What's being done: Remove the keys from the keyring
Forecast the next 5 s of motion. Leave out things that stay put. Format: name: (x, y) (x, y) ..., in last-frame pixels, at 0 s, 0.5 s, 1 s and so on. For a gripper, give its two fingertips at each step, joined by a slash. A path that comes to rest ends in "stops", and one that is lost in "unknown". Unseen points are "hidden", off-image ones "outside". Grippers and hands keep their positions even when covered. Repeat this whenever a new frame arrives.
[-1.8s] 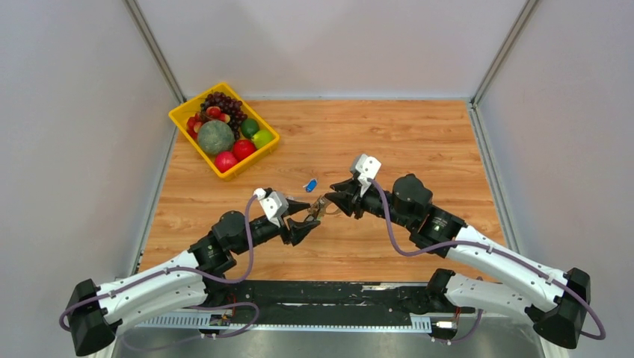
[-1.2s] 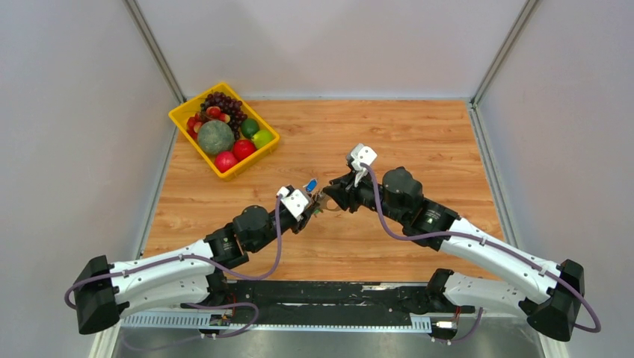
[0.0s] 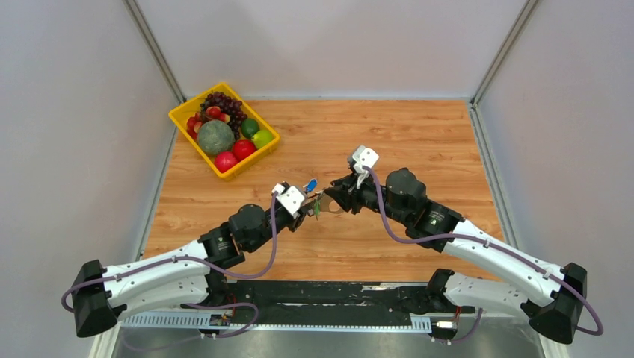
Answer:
metal keyring holder with keys: (326, 203) (329, 207) (337, 211) (337, 211) (337, 214) (336, 218) (332, 216) (334, 217) (339, 217) (335, 224) (338, 231)
key with black tag: (310, 210) (316, 213) (323, 208) (322, 208) hidden hidden hidden hidden (322, 215) (320, 224) (324, 236)
robot's left gripper: (307, 192)/(314, 200) (305, 199)/(313, 208) (314, 202)/(319, 208) (318, 201)/(323, 209) (325, 203)/(325, 203) (318, 204)/(318, 204) (314, 203)/(314, 203) (313, 209)/(313, 209) (314, 211)/(316, 214) (313, 213)/(321, 227) (317, 221)/(324, 245)
robot's right gripper: (326, 189)/(331, 184) (330, 191)/(334, 185) (330, 192)/(333, 186) (329, 192)/(333, 186) (328, 194)/(331, 188) (332, 203)/(335, 196) (331, 205)/(334, 199) (331, 202)/(334, 196) (327, 198)/(330, 192) (324, 210)/(326, 202) (330, 222)/(330, 214)

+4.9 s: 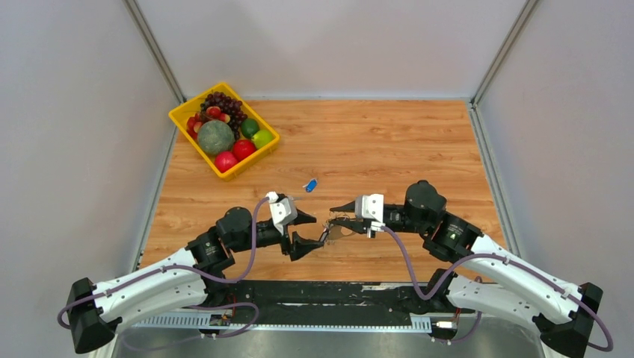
robot's left gripper: (316, 220)/(323, 242) (322, 225)/(327, 250) (327, 233)/(330, 249) (323, 230)/(325, 238) (326, 231)/(328, 242) (330, 236)/(331, 243) (332, 233)/(332, 237) (334, 229)/(335, 232) (334, 224)/(335, 225) (330, 224)/(330, 224) (326, 222)/(326, 222)

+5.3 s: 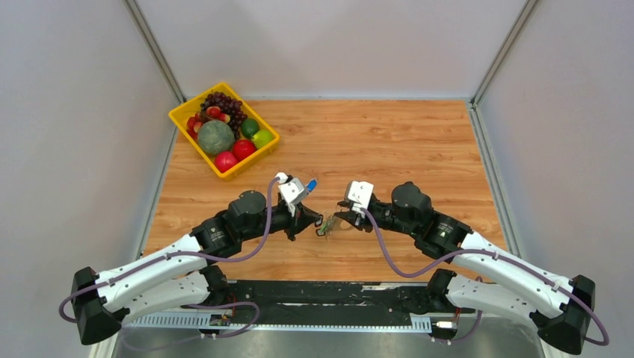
metal keyring holder with keys: (334, 223) (328, 224) (322, 225) (317, 228) (315, 230) (314, 233) (313, 234) (311, 232) (311, 232) (315, 234) (319, 234)
key with black tag: (319, 220) (312, 216) hidden hidden (291, 203) stops
robot's left gripper: (319, 216)/(319, 216) (314, 211)/(314, 211) (311, 211)/(311, 211) (306, 212)/(306, 212) (305, 214)/(305, 214) (306, 215)/(306, 215) (306, 216)/(306, 216) (304, 214)/(304, 214) (302, 212)/(302, 212) (305, 216)/(305, 216) (314, 220)/(314, 220)
robot's right gripper: (336, 212)/(338, 205) (330, 215)/(333, 209) (327, 229)/(333, 208) (327, 212)/(331, 197) (317, 213)/(318, 202) (313, 219)/(313, 209) (311, 219)/(310, 212) (309, 220)/(309, 219) (312, 216)/(312, 216) (316, 218)/(316, 218) (320, 209)/(320, 209)

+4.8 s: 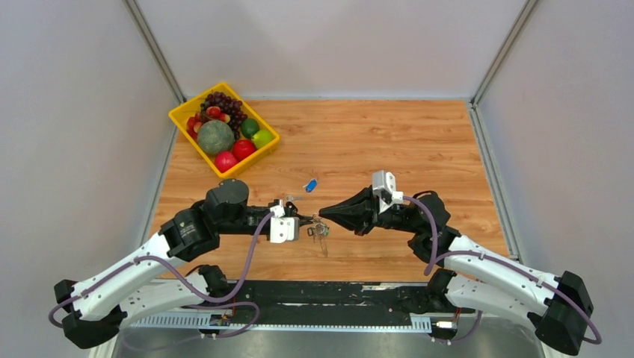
metal keyring holder with keys: (320, 234) (318, 233) (317, 233) (316, 235) (309, 233) (313, 228) (318, 235) (317, 235) (315, 235) (311, 233) (306, 228)
robot's right gripper: (320, 210)/(320, 210) (324, 212)/(324, 211) (321, 213)/(322, 207) (313, 209)/(314, 201) (311, 223)/(311, 216) (313, 218)/(314, 211) stops

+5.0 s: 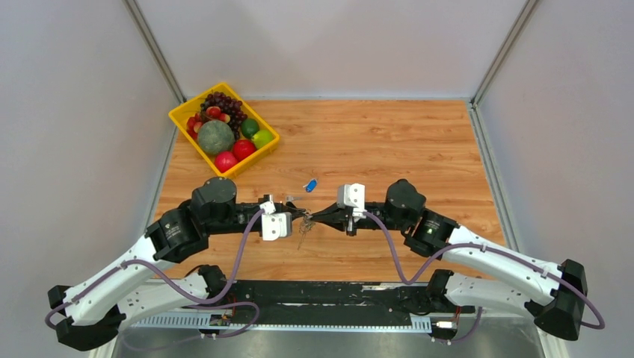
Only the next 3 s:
metal keyring holder with keys: (305, 227) (313, 225) (323, 214) (336, 199) (349, 202) (355, 204) (345, 193)
robot's left gripper: (305, 213)/(305, 213) (308, 223)/(308, 223) (309, 215)/(309, 215) (296, 199)/(296, 199) (281, 185)/(281, 185) (279, 183)/(303, 185) (271, 194)/(296, 194)
robot's right gripper: (311, 217)/(311, 217) (317, 212)/(317, 212) (328, 197)/(328, 197) (346, 188)/(346, 188) (360, 188)/(360, 188) (364, 189)/(364, 189) (349, 185)/(356, 184)

